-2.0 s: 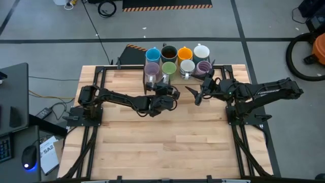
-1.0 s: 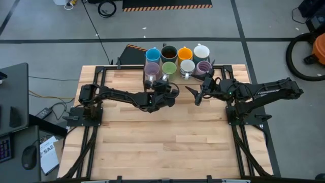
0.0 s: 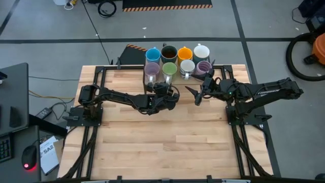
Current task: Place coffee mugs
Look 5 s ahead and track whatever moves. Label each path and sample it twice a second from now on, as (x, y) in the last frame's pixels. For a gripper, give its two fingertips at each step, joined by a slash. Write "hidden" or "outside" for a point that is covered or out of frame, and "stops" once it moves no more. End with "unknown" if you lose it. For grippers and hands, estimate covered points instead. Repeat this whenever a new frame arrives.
robot's left gripper: (166, 81)/(171, 83) (168, 82)/(172, 83) (169, 82)/(173, 84) (170, 82)/(175, 84) (171, 81)/(175, 83) (167, 79)/(171, 81) (168, 79)/(172, 81) (166, 76)/(171, 78) (172, 83)/(176, 87) (175, 91)/(178, 95) (175, 93)/(176, 97)
robot's right gripper: (185, 86)/(191, 75) (185, 86)/(191, 75) (185, 86)/(191, 75) (186, 85)/(192, 74) (186, 85)/(192, 74) (187, 85)/(193, 74) (188, 83)/(194, 73) (189, 82)/(195, 72) (196, 92)/(198, 82) (201, 92)/(202, 86) (200, 93)/(201, 89)

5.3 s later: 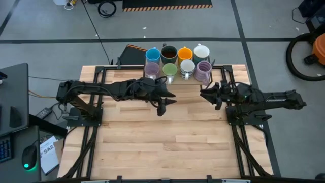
robot's left gripper: (175, 96)/(176, 101) (165, 97)/(165, 102) (149, 93)/(150, 96) (139, 92)/(140, 95) (133, 93)/(133, 95) (130, 93)/(130, 95) (127, 93)/(128, 95) stops
robot's right gripper: (200, 94)/(200, 90) (205, 91)/(205, 88) stops

